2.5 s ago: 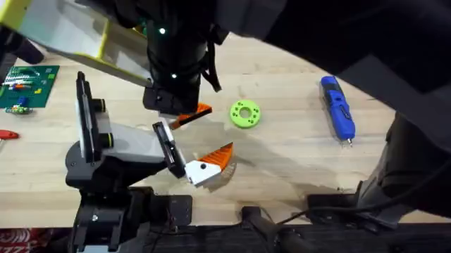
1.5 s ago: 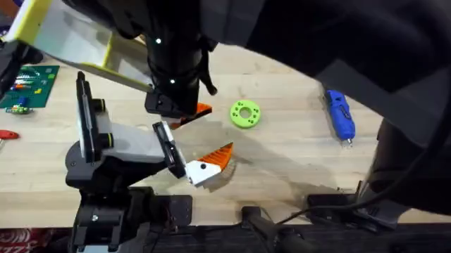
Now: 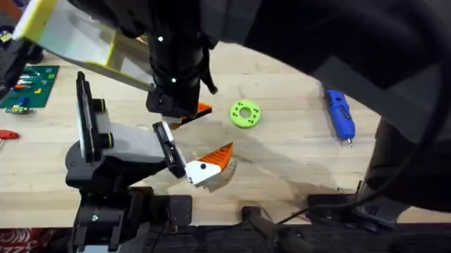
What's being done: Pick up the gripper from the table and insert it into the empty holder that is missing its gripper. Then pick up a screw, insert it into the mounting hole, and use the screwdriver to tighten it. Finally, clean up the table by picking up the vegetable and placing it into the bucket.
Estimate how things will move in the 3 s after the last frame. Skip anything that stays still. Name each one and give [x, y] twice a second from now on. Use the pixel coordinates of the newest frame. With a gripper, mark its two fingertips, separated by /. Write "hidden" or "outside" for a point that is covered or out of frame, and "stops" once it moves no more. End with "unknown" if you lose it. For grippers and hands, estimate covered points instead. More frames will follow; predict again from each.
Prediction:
orange gripper finger with white base: [185, 115] [185, 116] [185, 116] [185, 116] [185, 116] [186, 116] [192, 124]
left gripper: [211, 109]/[233, 143] [212, 109]/[233, 142] [212, 110]/[233, 142] [212, 110]/[233, 142] [212, 110]/[233, 142] [213, 110]/[233, 143] [218, 118]/[227, 132]
right gripper: [178, 109]/[176, 121] [178, 109]/[176, 121] [178, 109]/[176, 122] [178, 107]/[176, 125] [180, 97]/[176, 130] [183, 90]/[177, 137] [186, 88]/[179, 138]

